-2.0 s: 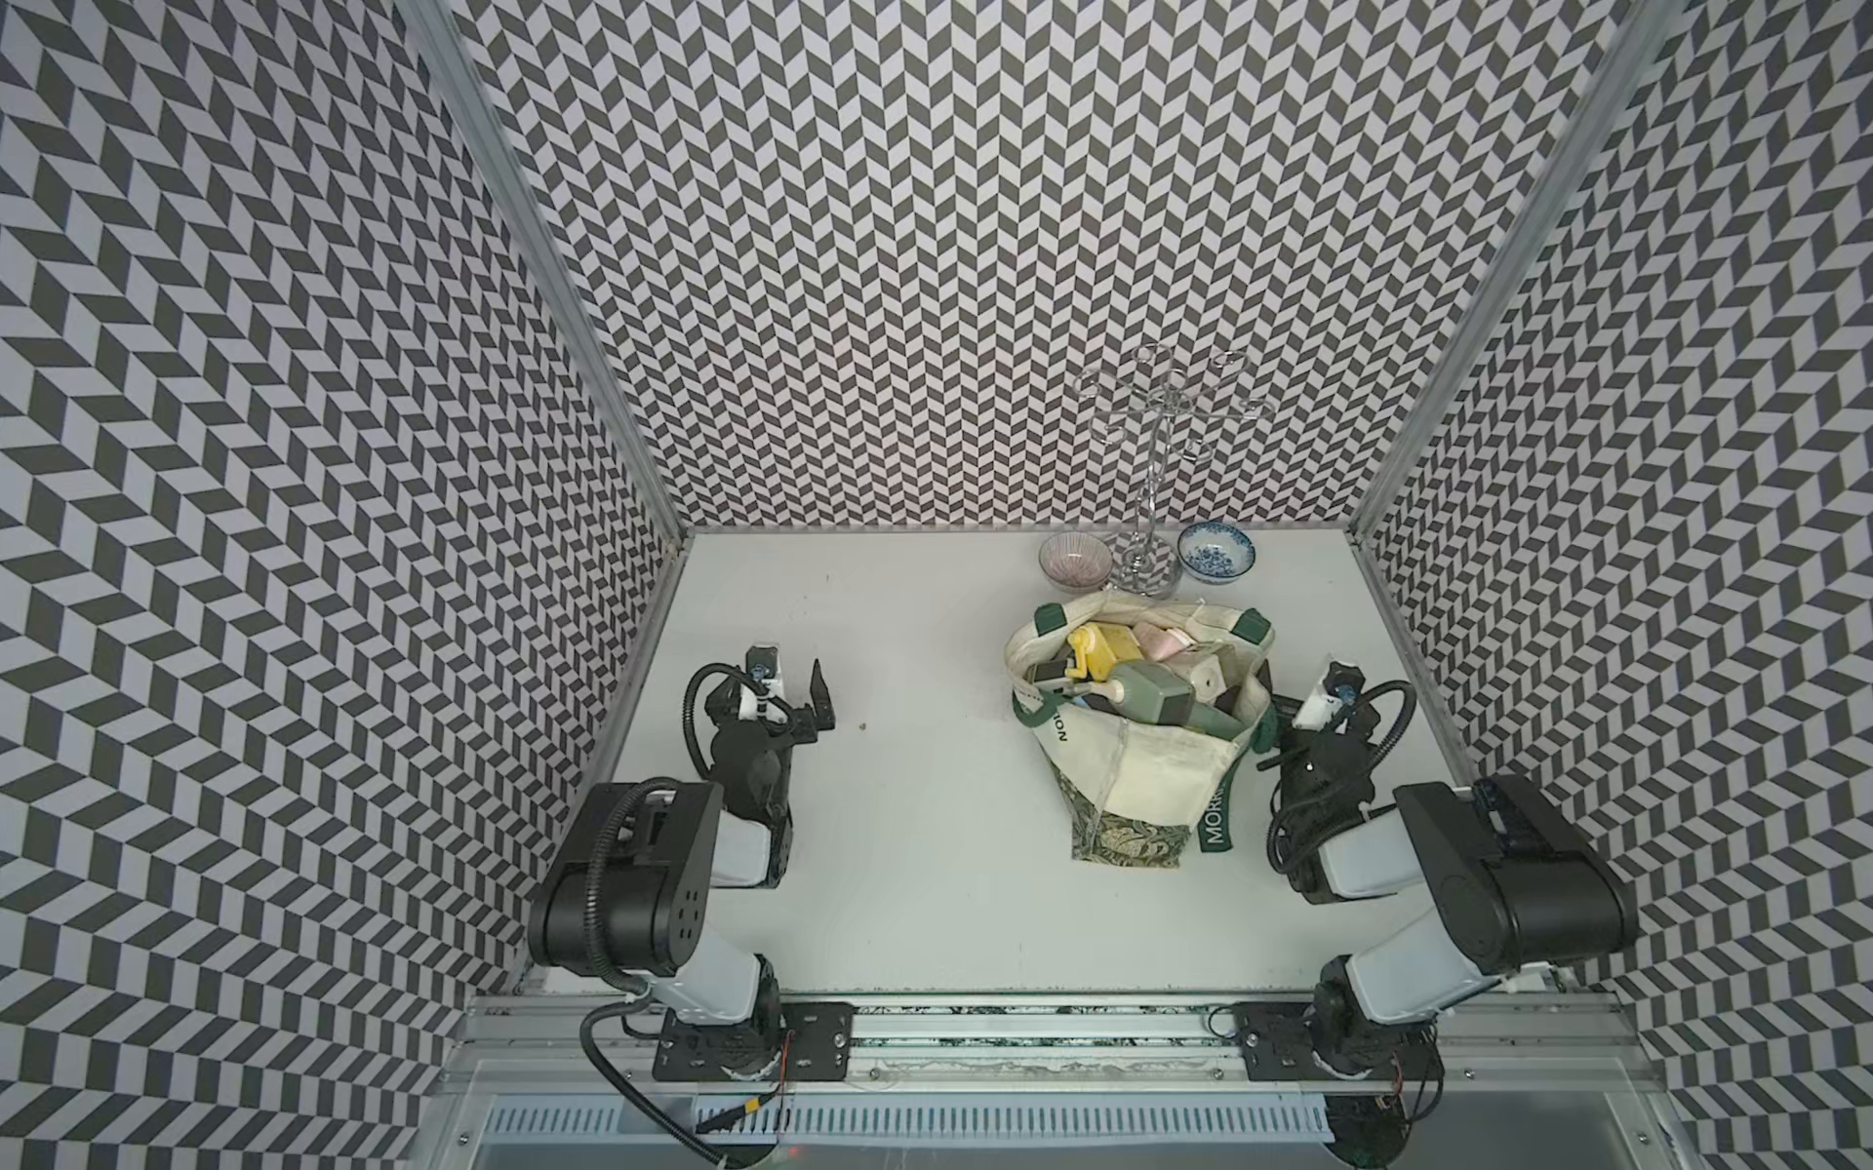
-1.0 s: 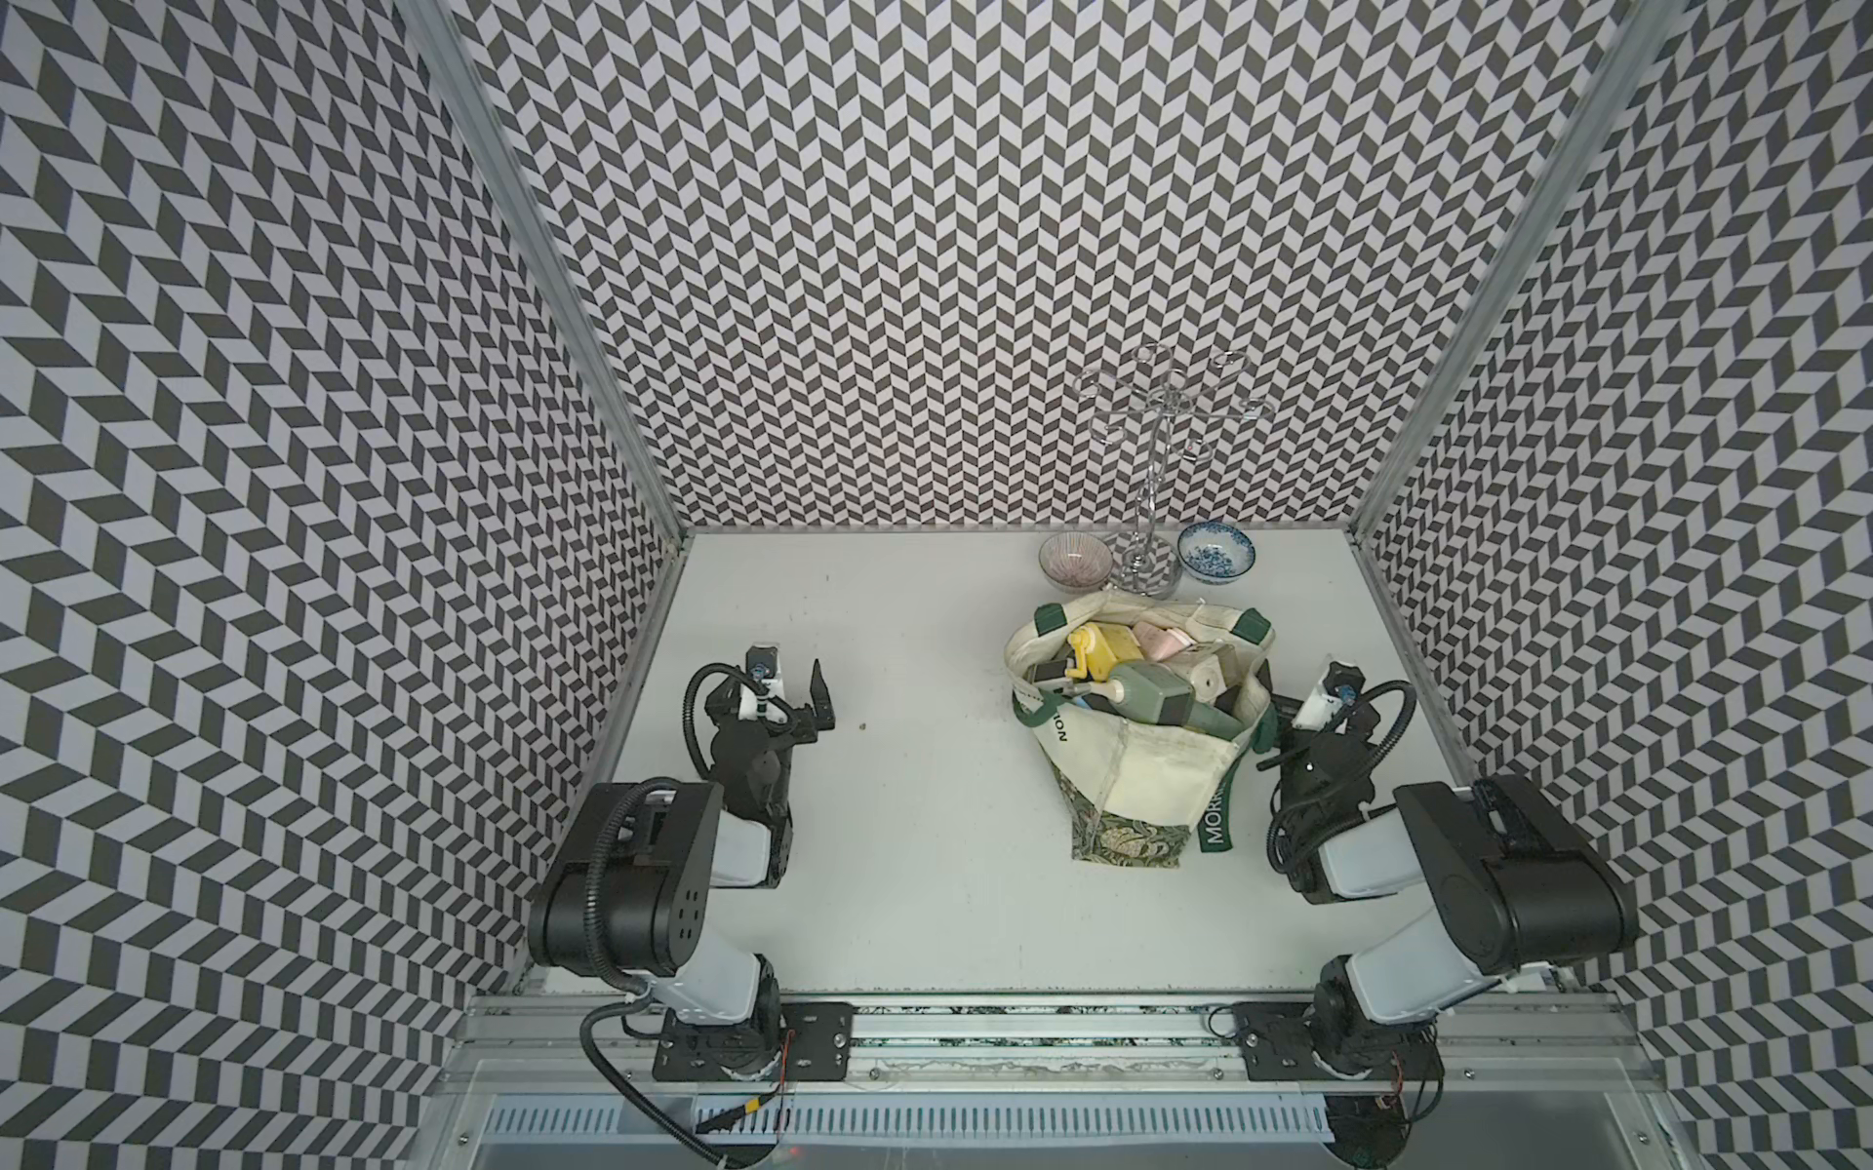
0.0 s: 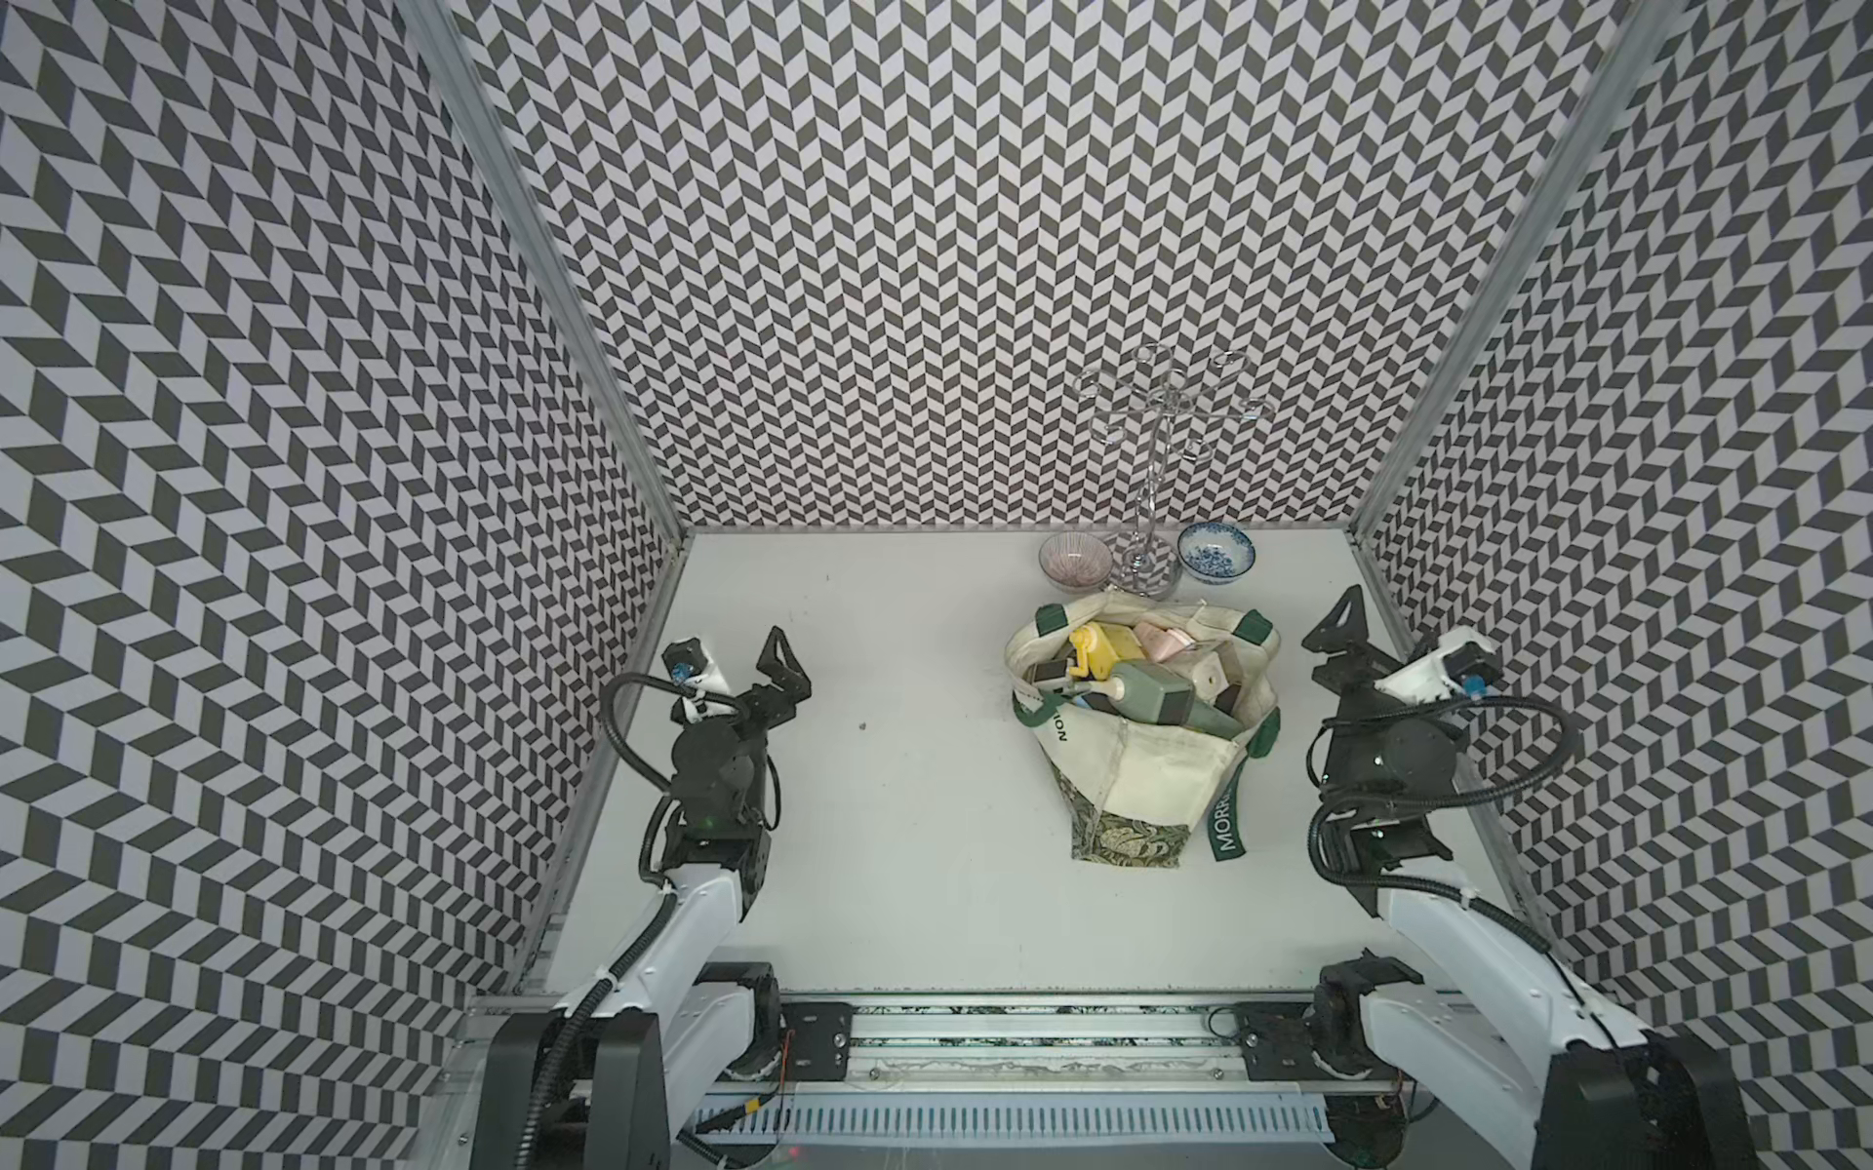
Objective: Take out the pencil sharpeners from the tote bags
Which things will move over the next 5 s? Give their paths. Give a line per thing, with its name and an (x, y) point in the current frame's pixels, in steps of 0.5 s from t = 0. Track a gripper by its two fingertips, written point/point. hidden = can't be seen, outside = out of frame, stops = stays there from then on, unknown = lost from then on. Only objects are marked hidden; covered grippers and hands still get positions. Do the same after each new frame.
cream tote bag with green straps: (1141, 722) (1141, 722) (1141, 722) (1139, 722) (1133, 722) (1054, 725) (1048, 725) (1032, 728) (994, 738) (956, 747) (928, 755)
cream pencil sharpener: (1194, 673) (1194, 673) (1194, 673) (1191, 673) (1185, 673) (1106, 676) (1100, 676) (1083, 681) (1040, 703) (997, 724) (966, 740)
sage green pencil sharpener: (1150, 693) (1150, 693) (1150, 693) (1145, 691) (1135, 690) (1051, 693) (1045, 693) (1026, 696) (978, 706) (931, 715) (896, 723)
yellow pencil sharpener: (1103, 649) (1103, 649) (1103, 649) (1101, 649) (1092, 649) (1016, 652) (1010, 652) (995, 654) (963, 658) (931, 663) (908, 667)
pink pencil sharpener: (1162, 643) (1162, 643) (1162, 643) (1159, 643) (1153, 643) (1077, 646) (1071, 646) (1056, 650) (1023, 664) (990, 677) (966, 687)
blue pencil sharpener: (1086, 702) (1086, 702) (1086, 702) (1081, 702) (1071, 705) (989, 708) (983, 708) (967, 709) (926, 715) (885, 721) (855, 726)
left gripper: (705, 635)/(776, 623) (950, 554)/(981, 541) (1021, 648)/(1027, 626) (1025, 671)/(1026, 650) (1016, 667)/(1018, 649) (936, 661)/(936, 646) (931, 664)/(931, 649) (916, 664)/(916, 650) (884, 665)/(883, 651) (852, 666)/(850, 652) (828, 667)/(825, 653)
right gripper: (1355, 585)/(1434, 635) (1296, 551)/(1329, 603) (1271, 568)/(1251, 626) (1252, 570)/(1233, 626) (1235, 582)/(1223, 629) (1191, 611)/(1200, 649) (1159, 635)/(1171, 667) (1142, 641)/(1154, 665) (1101, 654)/(1112, 680) (1060, 666)/(1070, 694) (1022, 680)/(1030, 712)

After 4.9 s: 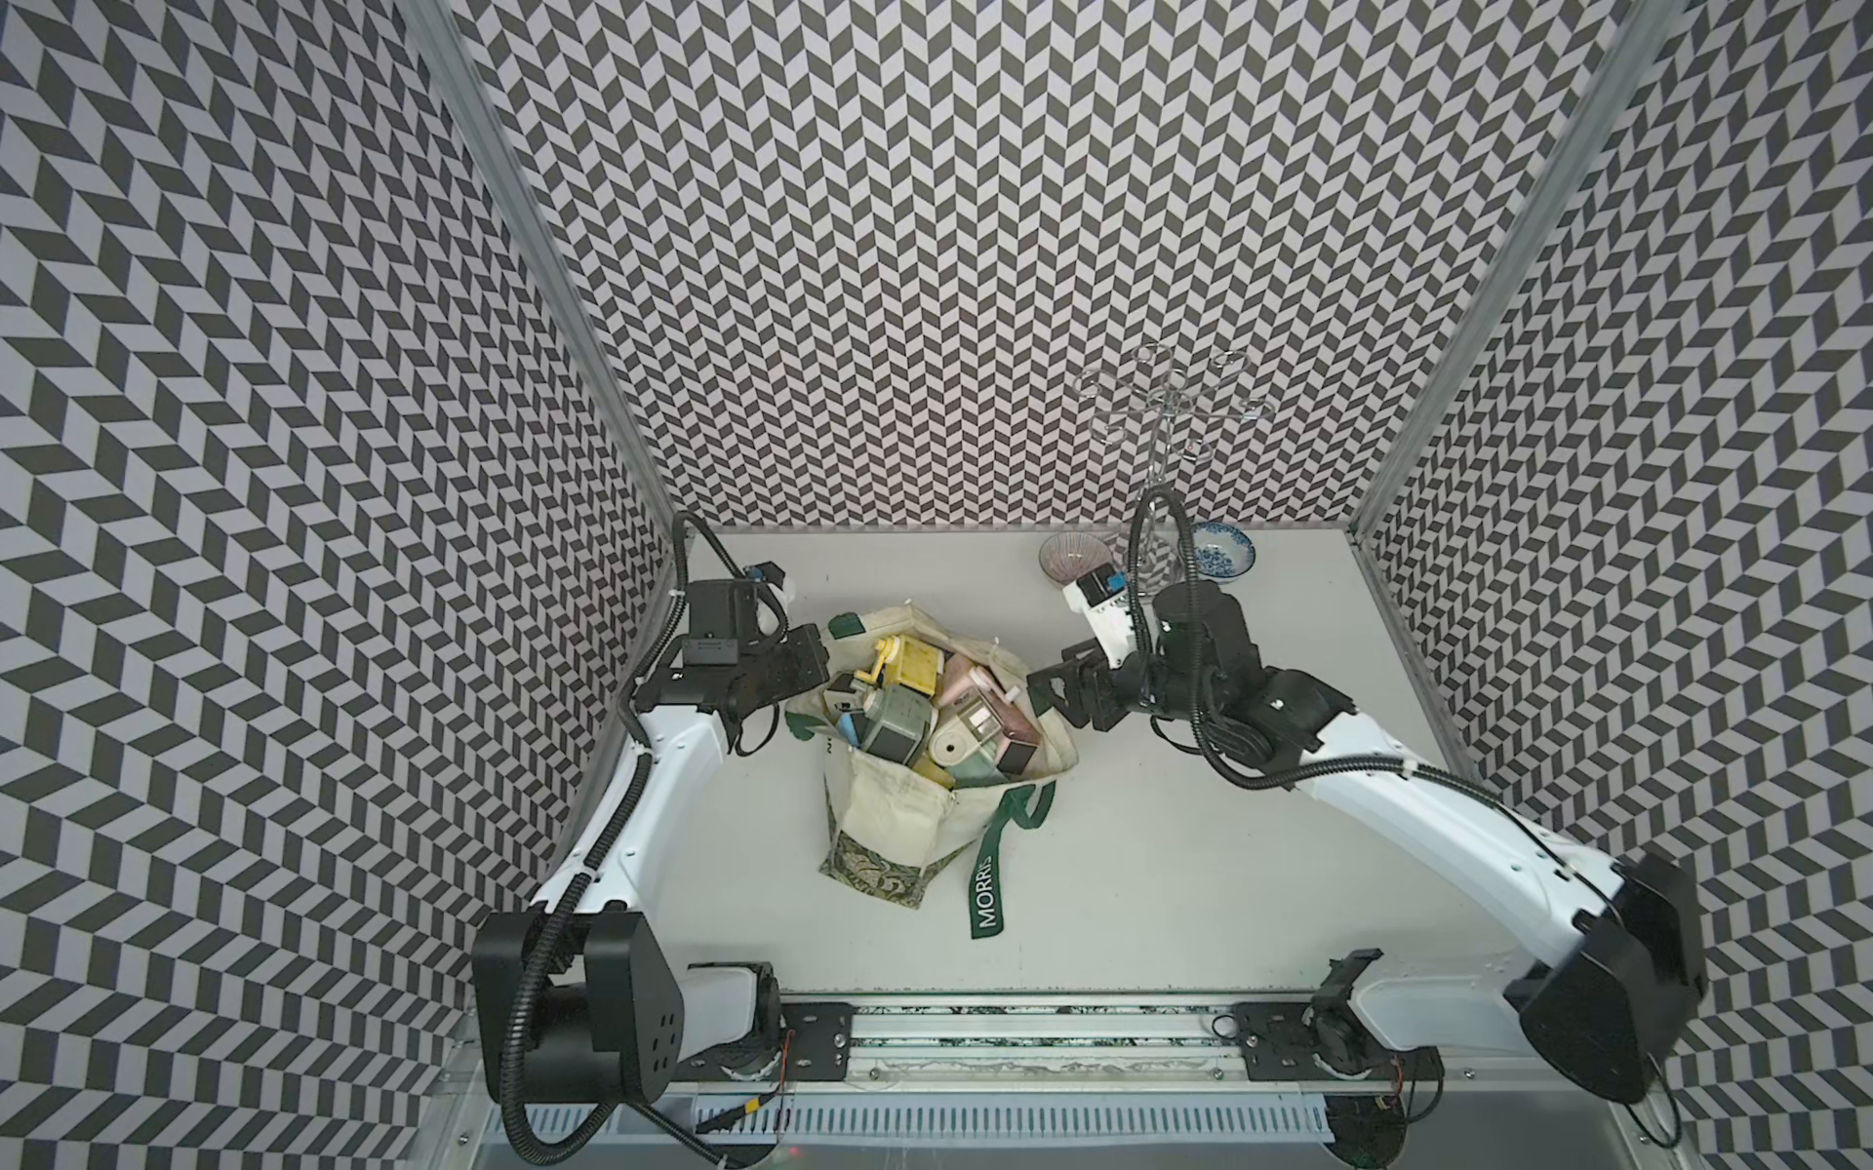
cream pencil sharpener: (966, 740) (966, 740) (966, 740) (966, 740) (966, 735) (987, 682) (997, 670) (996, 695) (995, 720) stops
right gripper: (1030, 676)/(1039, 705) (998, 692)/(1007, 732) (966, 708)/(975, 758) (950, 711)/(959, 763) (943, 711)/(955, 763) (977, 652)/(972, 713) (993, 640)/(976, 702) (990, 668)/(970, 725) (986, 696)/(963, 749) (995, 684)/(975, 731) (1024, 670)/(995, 693)

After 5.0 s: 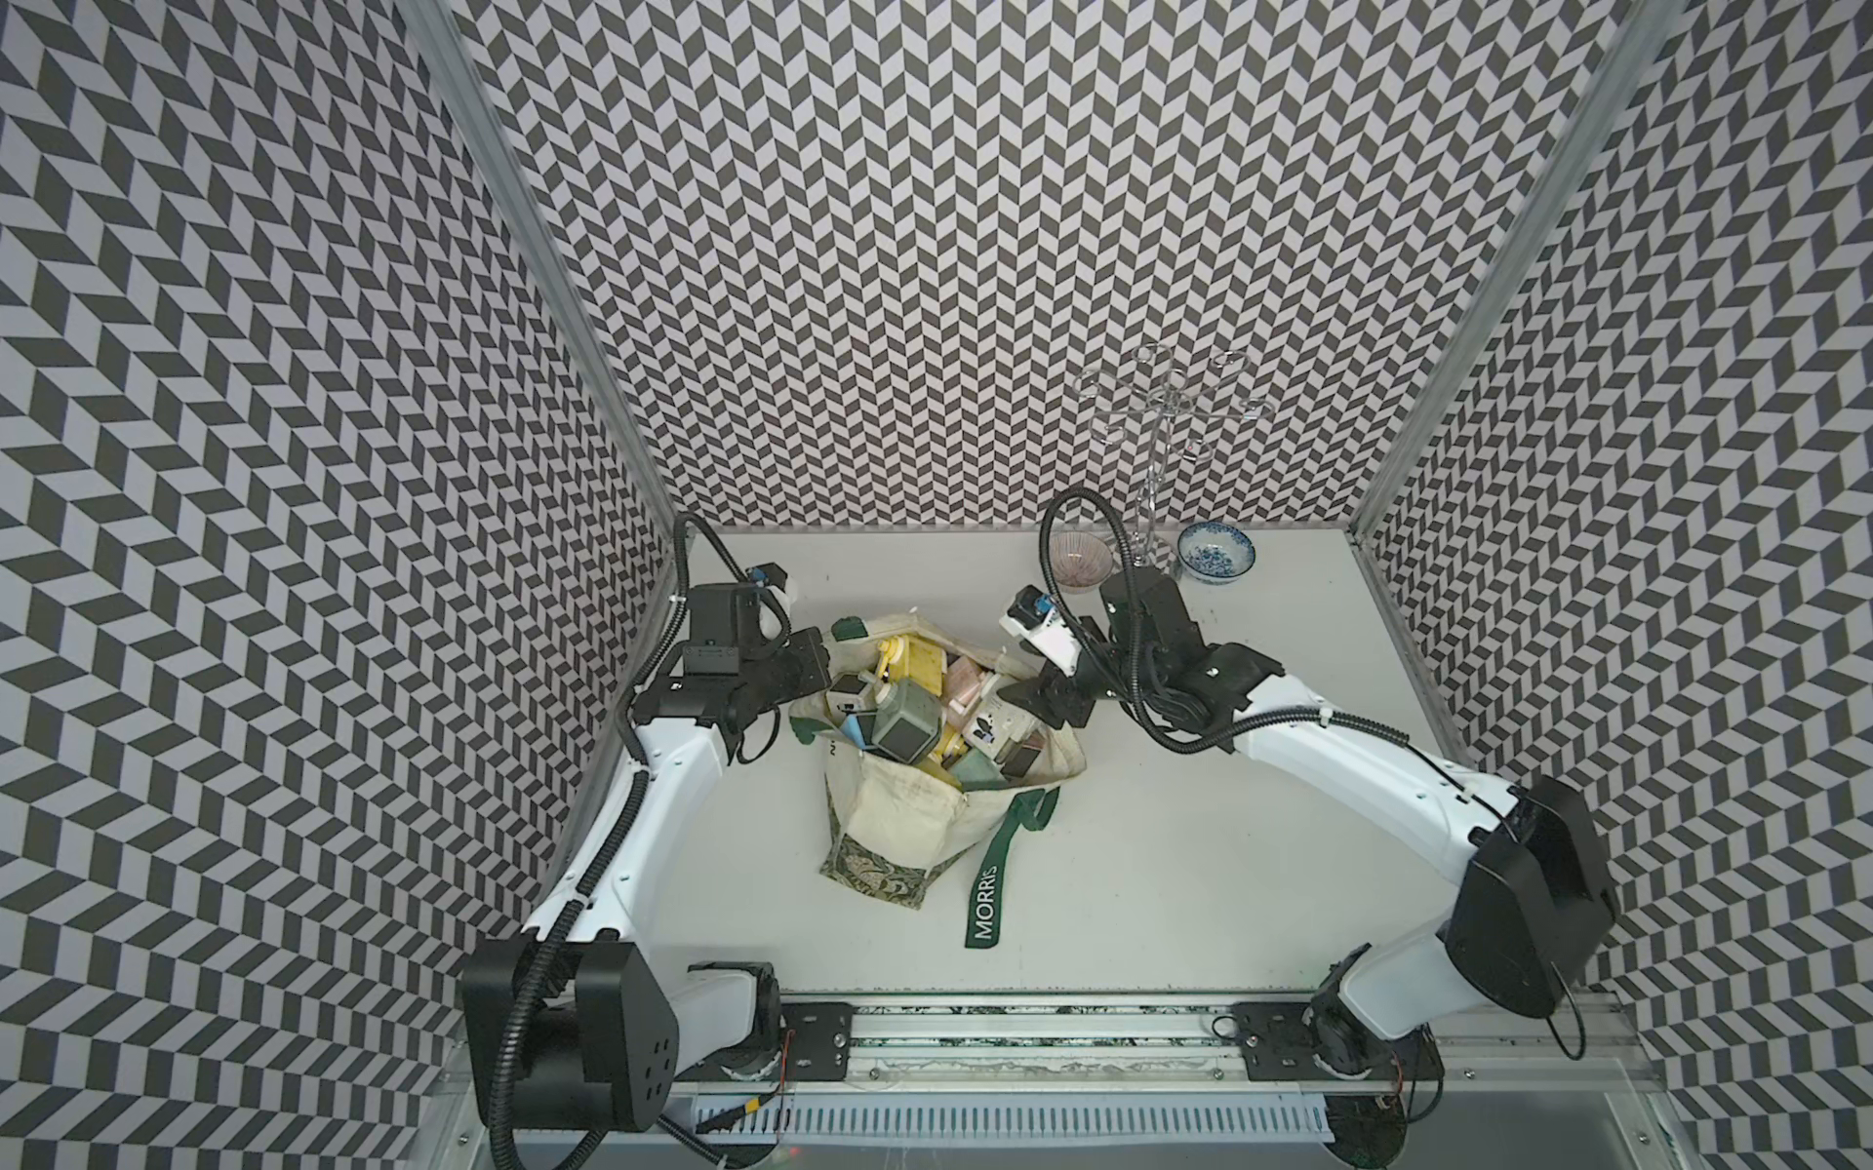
cream pencil sharpener: (998, 728) (998, 728) (998, 728) (1002, 730) (1010, 729) (1030, 734) (1030, 737) (1049, 697) (1134, 636) (1226, 630) (1281, 620)
sage green pencil sharpener: (907, 720) (907, 720) (907, 720) (909, 722) (912, 725) (939, 731) (939, 734) (942, 736) (946, 737) stops
right gripper: (1024, 670)/(995, 693) (1029, 673)/(999, 702) (1033, 676)/(1004, 711) (1023, 688)/(997, 721) (1021, 702)/(997, 736) (1024, 714)/(1001, 749) (1027, 720)/(1004, 758) (1046, 674)/(1020, 705) (1126, 607)/(1112, 631) (1211, 617)/(1229, 628) (1260, 617)/(1299, 620)

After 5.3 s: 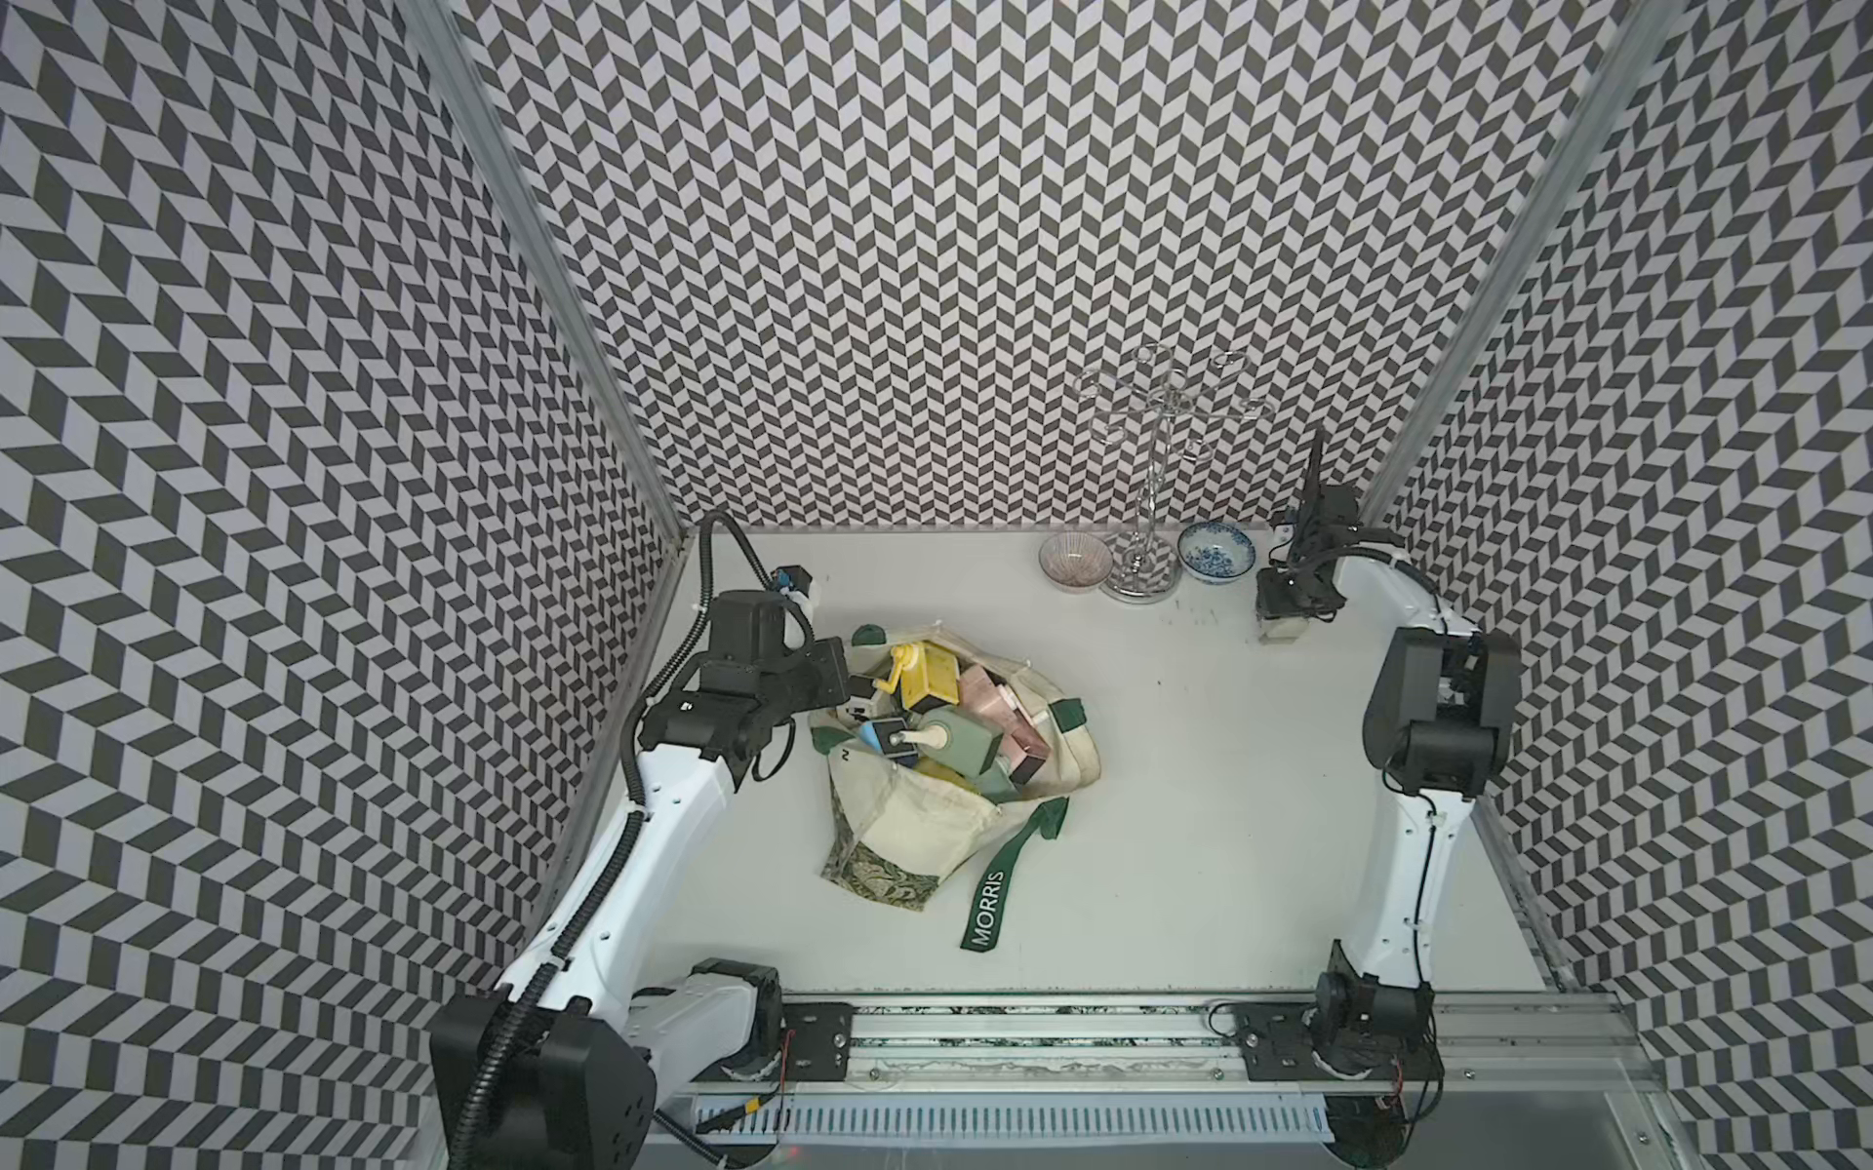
cream tote bag with green straps: (945, 763) (945, 763) (945, 763) (945, 763) (945, 763) (946, 761) (948, 758) (932, 742) (911, 723) (902, 713) (895, 705)
yellow pencil sharpener: (925, 676) (925, 676) (925, 676) (925, 676) (925, 676) (928, 673) (933, 670) (936, 663) (939, 654) (932, 644) (923, 633)
pink pencil sharpener: (989, 699) (989, 699) (989, 699) (989, 699) (989, 699) (993, 698) (997, 696) (989, 700) (977, 704) (964, 700) (951, 693)
blue pencil sharpener: (881, 734) (881, 734) (881, 734) (881, 734) (881, 734) (886, 731) (891, 726) (884, 708) (874, 686) stops
left gripper: (852, 682)/(849, 667) (852, 682)/(849, 667) (852, 682)/(849, 667) (852, 682)/(849, 667) (852, 682)/(849, 667) (856, 669)/(853, 654) (862, 653)/(859, 638) (877, 617)/(874, 603) (895, 576)/(892, 564) (885, 565)/(882, 554) (867, 563)/(864, 551)
right gripper: (1258, 608)/(1299, 611) (1257, 611)/(1298, 614) (1256, 614)/(1297, 617) (1251, 614)/(1299, 617) (1254, 612)/(1305, 615) (1176, 645)/(1198, 655) (1076, 688)/(1063, 706) (1034, 708)/(1015, 729) (1006, 722)/(989, 746) (985, 726)/(978, 767) (965, 728)/(971, 789)

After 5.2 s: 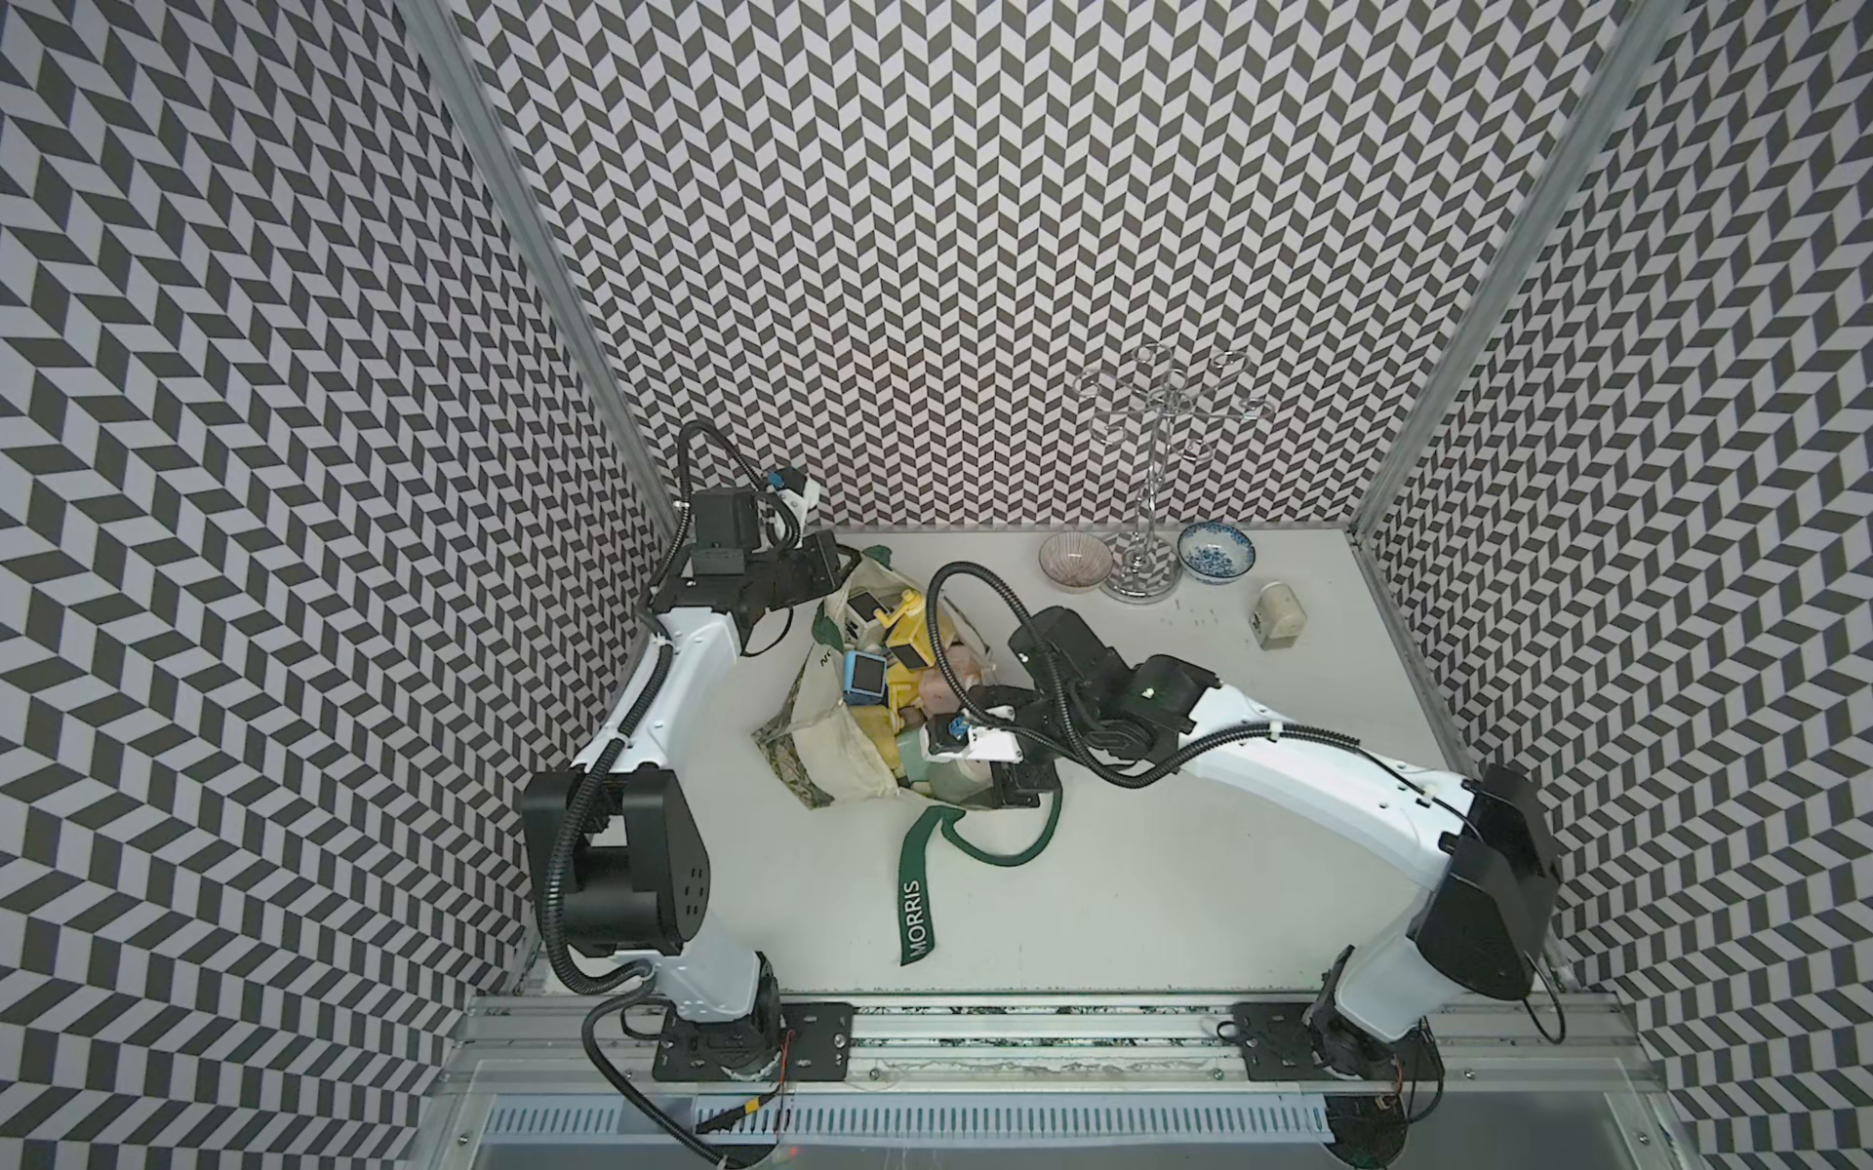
sage green pencil sharpener: (948, 758) (948, 758) (948, 759) (950, 764) (979, 737) (1059, 684) (1162, 630) (1218, 605) (1232, 605) stops
right gripper: (957, 728)/(969, 799) (944, 728)/(956, 797) (935, 730)/(947, 796) (941, 733)/(952, 799) (982, 706)/(976, 768) (1060, 664)/(1059, 700) (1150, 624)/(1177, 624) (1198, 604)/(1238, 594) (1212, 603)/(1252, 597) stops

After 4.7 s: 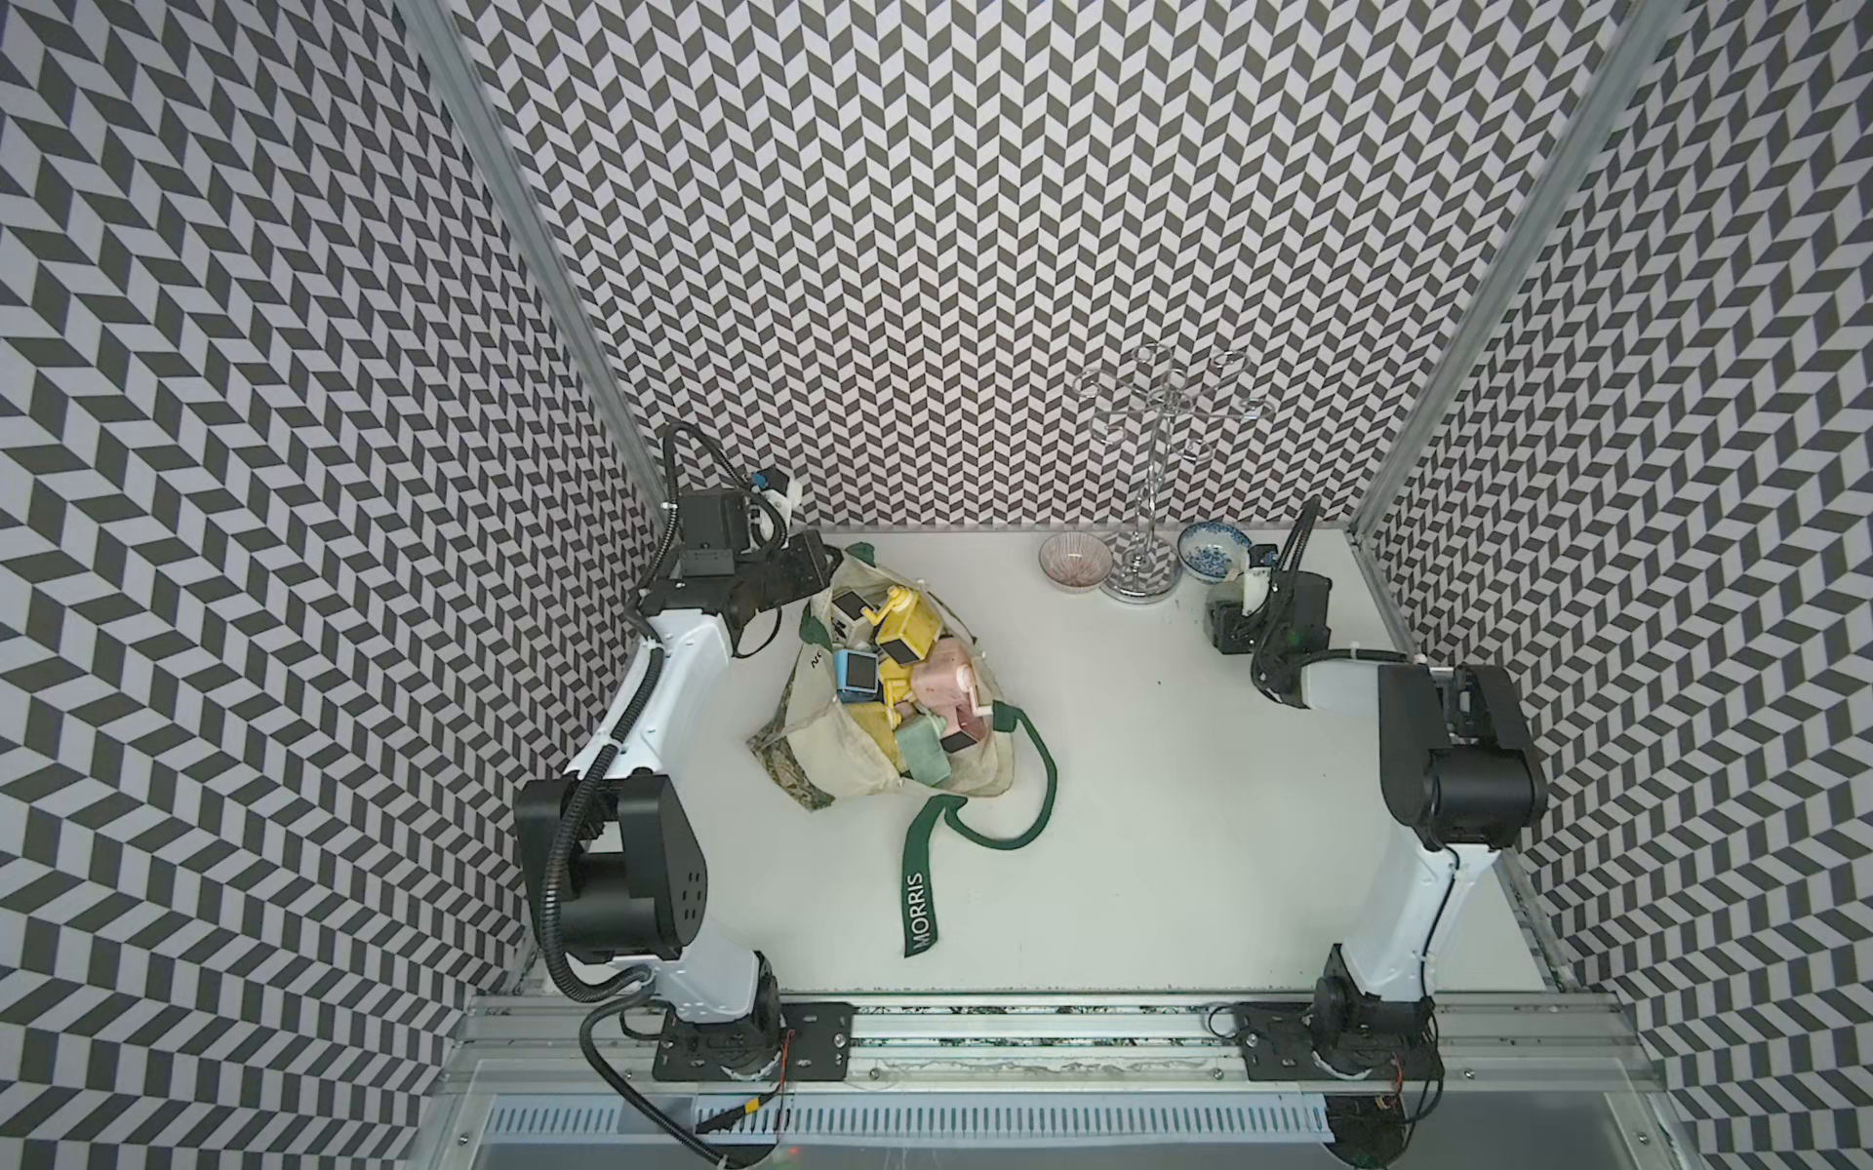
right gripper: (1209, 608)/(1250, 603) (1209, 614)/(1252, 608) (1209, 614)/(1252, 608) (1224, 591)/(1268, 590) (1207, 547)/(1233, 583) (1027, 607)/(998, 658) (946, 658)/(929, 715) (951, 658)/(933, 714) (960, 702)/(931, 725) (963, 679)/(916, 687) (963, 664)/(922, 682)

